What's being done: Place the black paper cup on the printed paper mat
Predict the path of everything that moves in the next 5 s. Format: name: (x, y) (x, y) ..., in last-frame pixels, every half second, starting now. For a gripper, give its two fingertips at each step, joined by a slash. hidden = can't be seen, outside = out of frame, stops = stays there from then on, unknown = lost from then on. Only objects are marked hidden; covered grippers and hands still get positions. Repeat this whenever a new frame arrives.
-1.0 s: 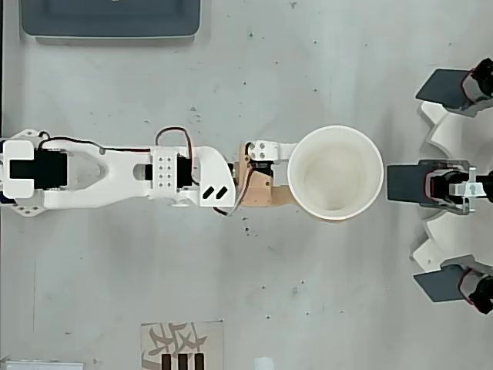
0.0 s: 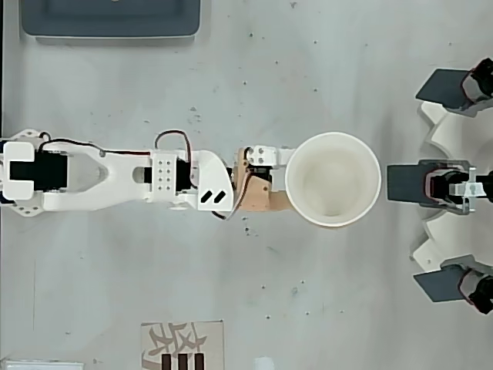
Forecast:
black paper cup with white interior: (333, 180) (324, 180) (296, 179) (257, 179) (226, 210) (199, 258) (175, 317) (161, 355) (162, 366) (167, 368) (173, 368)
gripper: (335, 187)/(335, 184) (323, 187)/(323, 183) (298, 186)/(298, 182) (263, 186)/(264, 182) (231, 205)/(232, 201) (212, 261)/(213, 256) (183, 315)/(186, 312) (165, 363)/(168, 360) outside outside outside

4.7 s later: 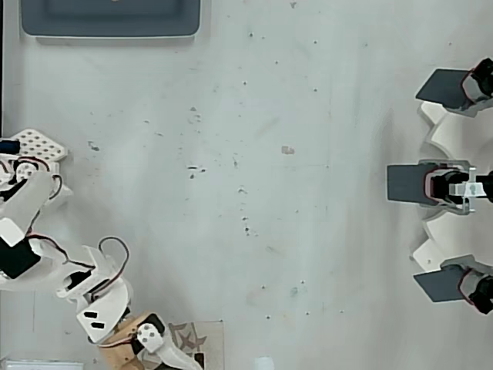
black paper cup with white interior: (169, 368) (175, 368) (180, 368) (185, 367) stops
gripper: outside outside outside outside outside outside/(180, 350) (116, 361)/(168, 327) (173, 307)/(192, 279) (212, 221)/(216, 199) (246, 167)/(246, 153) (298, 164)/(297, 150)

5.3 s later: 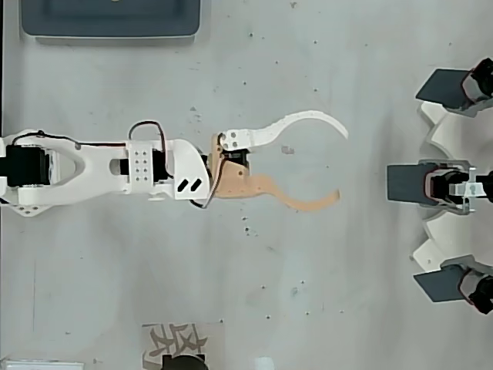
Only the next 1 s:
gripper: (313, 168)/(312, 155) (328, 172)/(327, 158) (336, 179)/(336, 172)

